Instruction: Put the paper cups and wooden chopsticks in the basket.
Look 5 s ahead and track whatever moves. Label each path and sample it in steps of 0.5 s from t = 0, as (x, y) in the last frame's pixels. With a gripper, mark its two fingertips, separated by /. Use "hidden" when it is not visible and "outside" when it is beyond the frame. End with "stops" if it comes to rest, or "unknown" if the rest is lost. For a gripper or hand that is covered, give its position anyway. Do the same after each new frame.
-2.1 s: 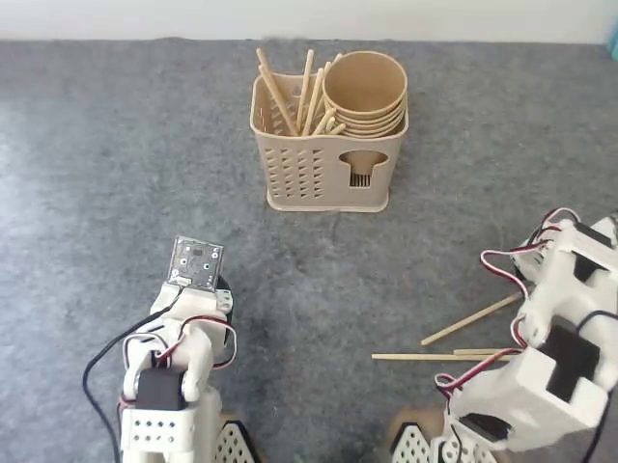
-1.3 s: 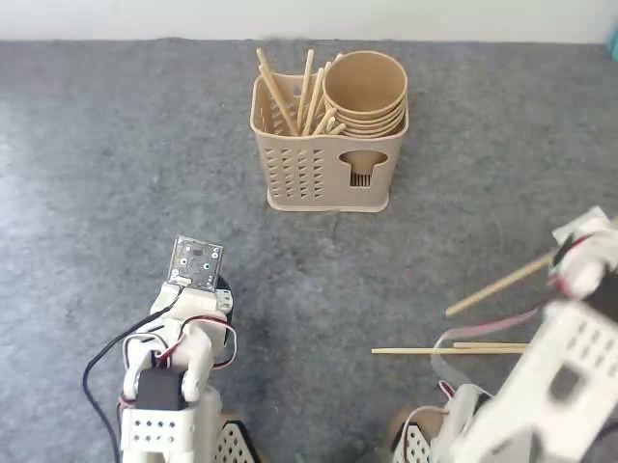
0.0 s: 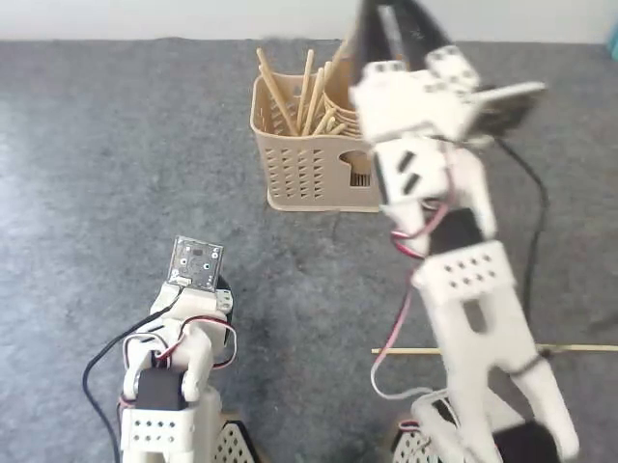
wooden chopstick: (355, 27) (312, 56) (315, 120) stops
wooden chopstick: (547, 347) (547, 347) (547, 347) (547, 347) (547, 347) (547, 347) (547, 347) (542, 363) (534, 387) stops
right gripper: (374, 0)/(384, 0) (315, 1)/(327, 1) (325, 20)/(356, 9) (431, 158)/(456, 139) (537, 295)/(556, 270) (528, 336)/(547, 310) (512, 361)/(531, 335) (492, 364)/(513, 342) (505, 362)/(525, 342) (518, 350)/(538, 327) (469, 341)/(488, 320)

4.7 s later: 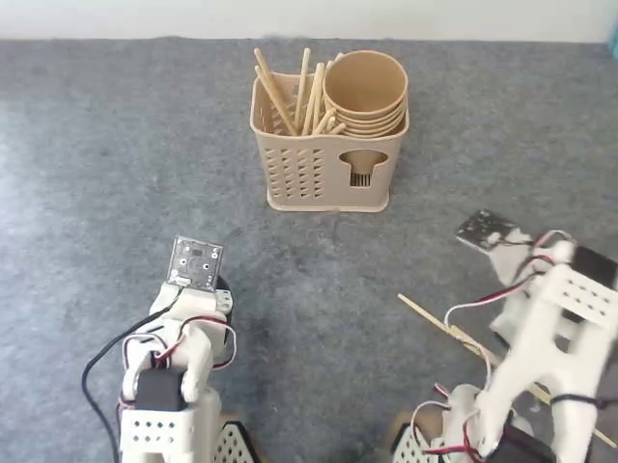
wooden chopstick: (475, 348) (475, 348) (475, 348) (473, 348) (497, 256) (443, 150) (369, 41) (321, 72) (296, 104) (293, 117) (293, 117)
right gripper: (504, 347)/(525, 323) (446, 337)/(463, 317) (446, 339)/(462, 323) (451, 335)/(457, 329) (469, 214)/(477, 208) (437, 106)/(447, 102) (394, 0)/(406, 0) (337, 0)/(366, 0) (372, 52)/(390, 50) (497, 241)/(506, 237) (500, 349)/(514, 336)

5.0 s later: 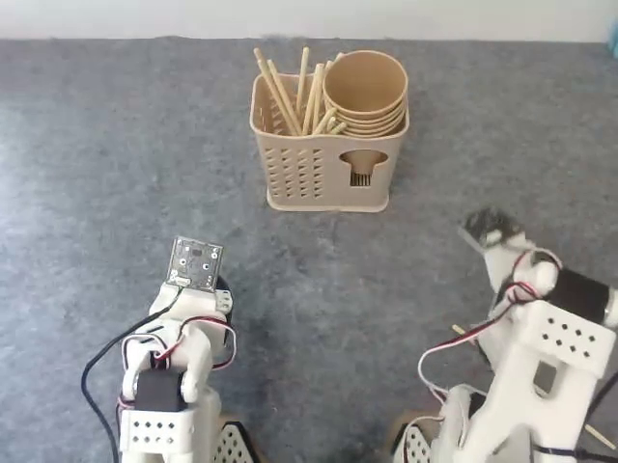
wooden chopstick: (533, 386) (533, 385) (536, 381) (537, 380) (537, 380) (536, 381) (531, 384) (539, 374) (527, 304) (439, 174) (362, 90)
right gripper: (500, 349)/(514, 336) (498, 370)/(516, 353) (505, 364)/(516, 353) (505, 366)/(522, 350) (501, 365)/(519, 348) (502, 365)/(517, 350) (503, 363)/(514, 353) (519, 347)/(526, 342) (518, 282)/(526, 279) (444, 150)/(454, 149) (372, 40)/(383, 41)

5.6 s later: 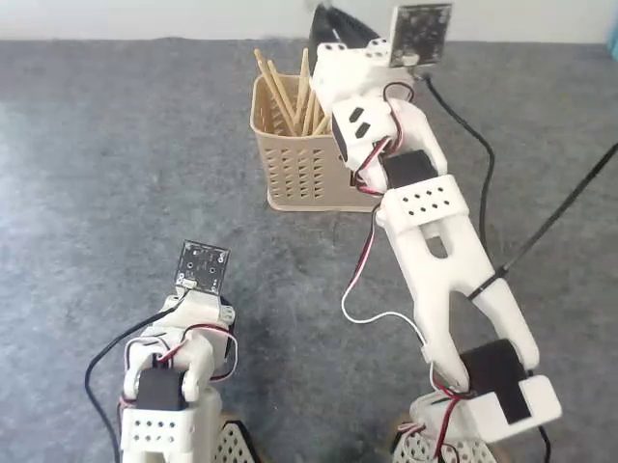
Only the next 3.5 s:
wooden chopstick: (312, 87) (307, 103) (305, 109) stops
right gripper: (320, 5)/(329, 8) (320, 34)/(329, 34) (393, 101)/(401, 100) (467, 231)/(475, 229) (477, 307)/(485, 306) (480, 342)/(488, 343) (481, 350)/(489, 351) (481, 351)/(489, 352)

